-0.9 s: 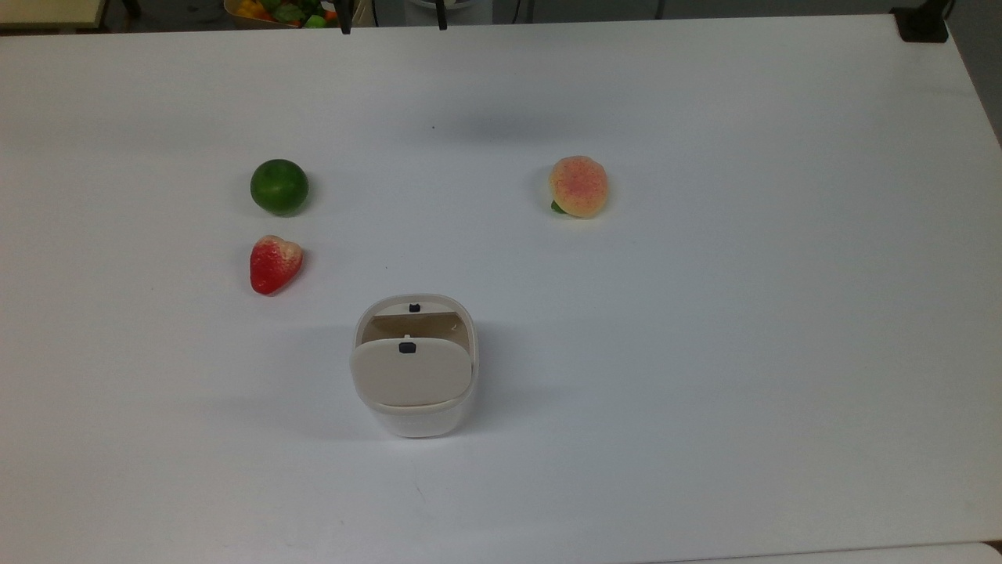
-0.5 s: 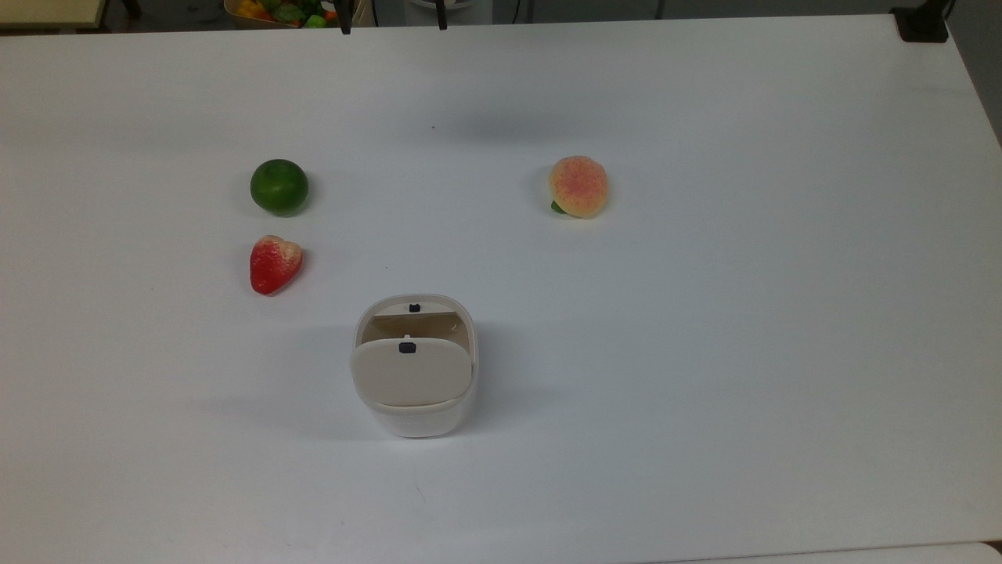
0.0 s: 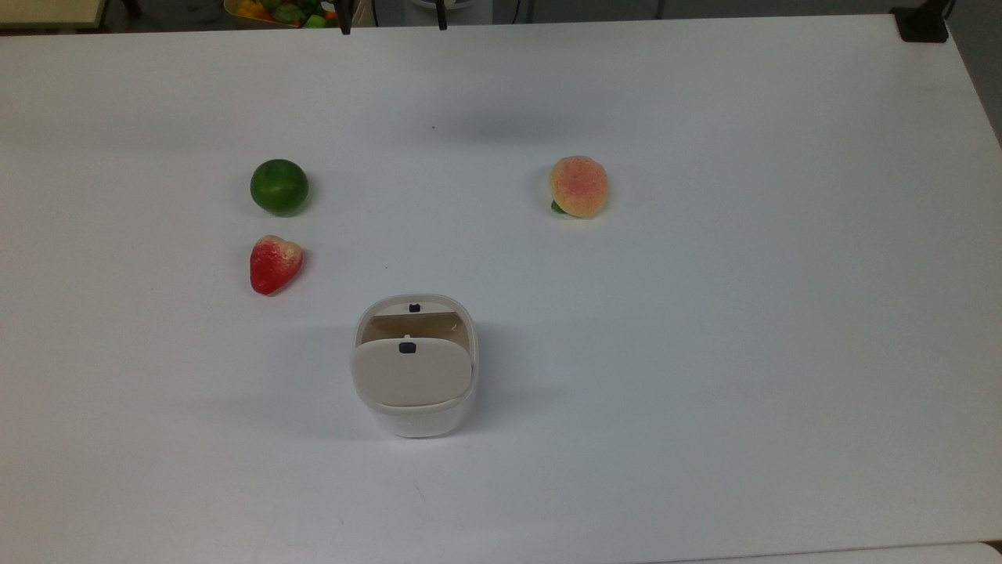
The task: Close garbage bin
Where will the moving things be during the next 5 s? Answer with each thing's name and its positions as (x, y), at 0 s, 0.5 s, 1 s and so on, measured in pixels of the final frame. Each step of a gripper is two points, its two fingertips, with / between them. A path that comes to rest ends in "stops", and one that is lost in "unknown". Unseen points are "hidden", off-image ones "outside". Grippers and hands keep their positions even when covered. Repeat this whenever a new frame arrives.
gripper: (351, 32)/(438, 27) (374, 46)/(419, 43) (393, 60)/(393, 60) (385, 103)/(386, 103) (371, 157)/(372, 157) (350, 241)/(351, 241) (343, 313)/(344, 313) (352, 338)/(353, 338) (383, 358)/(384, 358) (383, 364)/(384, 364) (402, 346)/(402, 346)

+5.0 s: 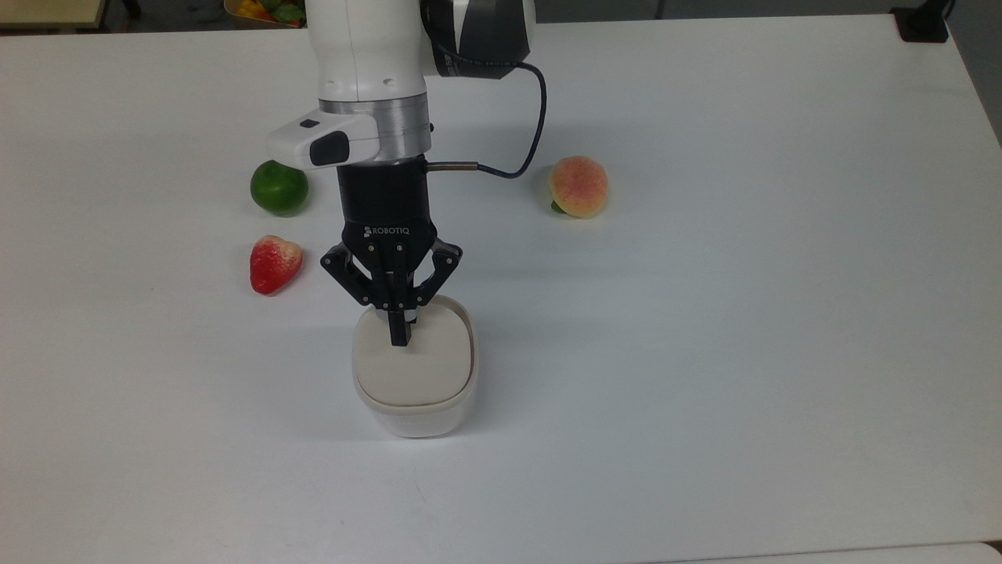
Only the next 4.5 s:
gripper: (402, 345)/(403, 345) (413, 333)/(414, 333) (418, 331)/(419, 331) (418, 330)/(419, 330) (419, 330)/(420, 330) (414, 320)/(415, 320) (377, 203)/(417, 202) (350, 82)/(437, 75) (349, 8)/(437, 9) (356, 16)/(444, 15)

